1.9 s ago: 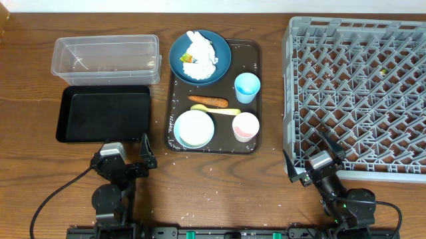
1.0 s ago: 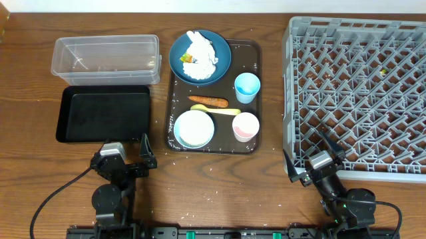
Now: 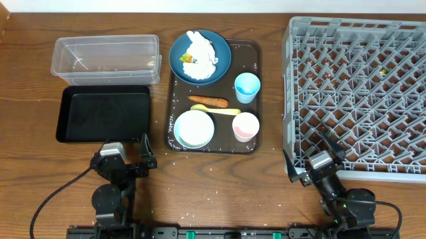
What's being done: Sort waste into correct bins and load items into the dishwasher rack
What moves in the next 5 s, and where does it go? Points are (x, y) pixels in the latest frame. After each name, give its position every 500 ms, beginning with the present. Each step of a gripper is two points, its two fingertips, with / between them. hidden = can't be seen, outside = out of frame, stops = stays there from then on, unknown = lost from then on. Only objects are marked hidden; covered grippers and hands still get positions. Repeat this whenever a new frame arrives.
left gripper: (109, 138)/(145, 134) (109, 138)/(145, 134) (109, 138)/(145, 134) (109, 138)/(145, 134) (108, 138)/(145, 134) (103, 131)/(146, 127) (93, 103)/(146, 101) (112, 64)/(161, 65) (154, 51)/(196, 53) (182, 49)/(218, 52) (189, 61)/(217, 66)
right gripper: (284, 150)/(323, 133) (284, 150)/(323, 133) (284, 150)/(323, 133) (285, 147)/(325, 129) (287, 144)/(329, 126) (289, 138)/(331, 120) (285, 118)/(326, 97) (283, 108)/(319, 93) (281, 109)/(317, 95) (280, 111)/(315, 98) (279, 111)/(312, 100)

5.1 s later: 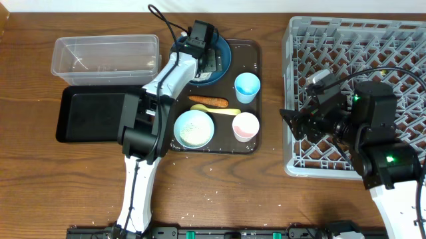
crumpled white napkin: (199, 59) (199, 60) (191, 42) (132, 56) hidden hidden hidden hidden (127, 64) stops
yellow-green wrapper: hidden (215, 44) (200, 12) (139, 21) hidden hidden hidden hidden hidden (135, 58) (135, 58)
left gripper: (190, 63)/(216, 68) (202, 62)/(210, 64) (188, 38)/(196, 40) (131, 49)/(140, 48) (121, 55)/(137, 54) (122, 61)/(147, 59) (123, 66)/(157, 65) (145, 82)/(179, 84) (169, 102)/(200, 108) (194, 136)/(216, 140) (199, 138)/(207, 141)
right gripper: (280, 110)/(311, 100) (282, 107)/(310, 98) (283, 105)/(310, 97) (283, 104)/(310, 97) (281, 102)/(310, 94) (279, 98)/(310, 90) (276, 95)/(310, 86) (275, 103)/(309, 94) (275, 110)/(308, 100) stops

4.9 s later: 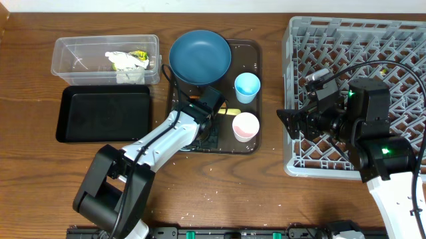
light blue bowl: (189, 131) (174, 124) (146, 114) (118, 106) (123, 100) (114, 94) (116, 96) (118, 100) (128, 104) (151, 114) (173, 125)
white rice: hidden hidden (146, 117) (116, 112) (120, 117) (120, 122) stops
left gripper: (202, 141)/(210, 144) (186, 126)/(194, 129) (155, 107)/(161, 111) (121, 91)/(122, 97) (118, 86)/(118, 92) (104, 82)/(104, 87) (104, 82)/(104, 87) (107, 85)/(106, 90) (118, 89)/(118, 94) (149, 106)/(153, 110) (180, 123)/(189, 126)

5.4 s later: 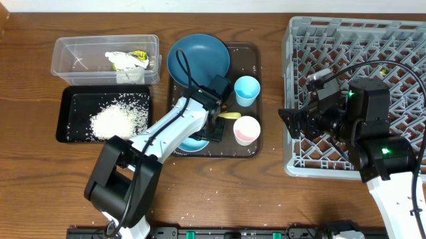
pink cup: (246, 130) (246, 130) (245, 131) (233, 106) (233, 90) (251, 85) (273, 82) (294, 79) (308, 96) (320, 118) (313, 122)
left gripper: (205, 136)/(217, 139) (214, 123)/(232, 127) (228, 130)/(240, 132) (219, 104)/(221, 110) (219, 87)/(218, 94) (220, 82)/(222, 90) (221, 79)/(226, 88) (222, 75)/(230, 87) (211, 74)/(218, 89) (198, 74)/(202, 93) (206, 78)/(207, 97)
right gripper: (278, 110)/(309, 100) (279, 110)/(309, 100) (279, 110)/(309, 100) (279, 102)/(308, 93) (258, 97)/(274, 77) (266, 93)/(278, 72) (281, 89)/(294, 71) (297, 85)/(310, 69) (308, 96)/(320, 83) (317, 110)/(329, 100) (306, 112)/(318, 97)

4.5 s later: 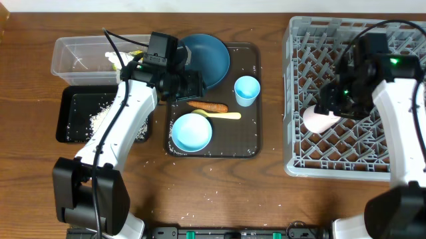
pink cup: (320, 118) (313, 122) stops
light blue cup: (247, 91) (247, 91) (247, 91) (246, 92) (243, 93) (236, 75) (231, 74) (234, 79) (315, 78) (350, 116) (353, 126)
left gripper: (198, 74)/(202, 93) (206, 78)/(207, 97) (226, 82)/(225, 101) (245, 88)/(243, 104) (238, 93)/(236, 100) (223, 73)/(223, 80) (216, 71)/(214, 79) (218, 75)/(216, 82) (224, 69)/(231, 80) (211, 75)/(215, 91) (206, 77)/(210, 95)
right gripper: (317, 110)/(329, 100) (306, 112)/(318, 97) (306, 112)/(315, 93) (310, 110)/(316, 90) (307, 105)/(314, 86) (278, 86)/(292, 70) (242, 88)/(257, 64) (228, 92)/(242, 65) (310, 87)/(325, 70) (339, 115)/(354, 103) (340, 123)/(353, 110)

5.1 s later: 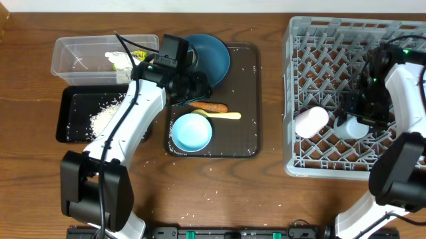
light blue cup: (351, 126) (348, 135) (347, 137) (347, 137) (347, 137) (347, 137) (347, 137) (347, 137) hidden (347, 137) (347, 137)
left gripper: (206, 78)/(210, 96) (206, 78)/(210, 96) (187, 103)/(201, 113) (172, 131)/(194, 132) (184, 141)/(208, 144) (189, 146)/(211, 150) (186, 145)/(207, 148) (171, 139)/(194, 141) (164, 138)/(188, 138) (155, 137)/(179, 133) (145, 136)/(170, 128)
right gripper: (338, 123)/(351, 110) (345, 99)/(353, 77) (309, 82)/(316, 61) (272, 69)/(280, 52) (272, 68)/(280, 51) (274, 68)/(281, 51) (275, 69)/(282, 51) (265, 78)/(271, 58) (241, 98)/(244, 78) (221, 121)/(221, 101) (209, 137)/(207, 118)

